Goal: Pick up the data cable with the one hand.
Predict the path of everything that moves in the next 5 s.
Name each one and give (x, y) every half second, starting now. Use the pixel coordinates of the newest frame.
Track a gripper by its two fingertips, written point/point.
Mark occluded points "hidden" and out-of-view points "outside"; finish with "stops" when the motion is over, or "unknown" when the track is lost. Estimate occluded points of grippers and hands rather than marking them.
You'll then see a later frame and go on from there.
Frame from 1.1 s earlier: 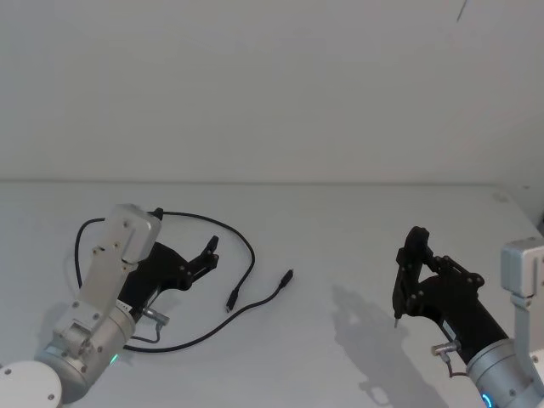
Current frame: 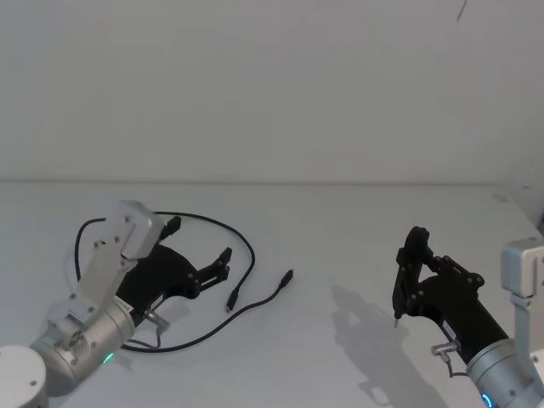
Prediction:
black data cable: (176, 280) (176, 280) (176, 280) (176, 280) (176, 280) (176, 280) (175, 278) (174, 276) (174, 272) (174, 269) (178, 274)
left gripper: (178, 218)/(230, 250) (185, 244)/(233, 276) (195, 265)/(238, 297) (207, 275)/(248, 307) (218, 283)/(255, 313) (226, 289)/(254, 313) (231, 293)/(247, 308) (235, 297)/(241, 303) (232, 277)/(237, 283) (229, 263)/(233, 269) (224, 271)/(228, 277)

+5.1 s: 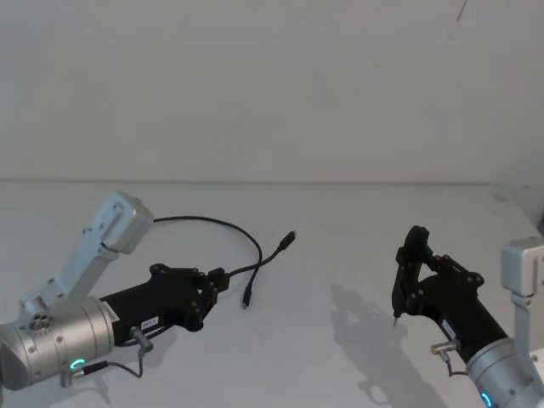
black test probe: (408, 270) (397, 238) (381, 222) (364, 207) (348, 191) (339, 188) (329, 185) (324, 183) stops
right gripper: (405, 250)/(422, 247) (394, 217)/(413, 217) (379, 200)/(397, 201) (363, 183)/(381, 185) (348, 167)/(366, 169) (339, 163)/(356, 166) (329, 160)/(347, 163) (324, 158)/(342, 160) stops

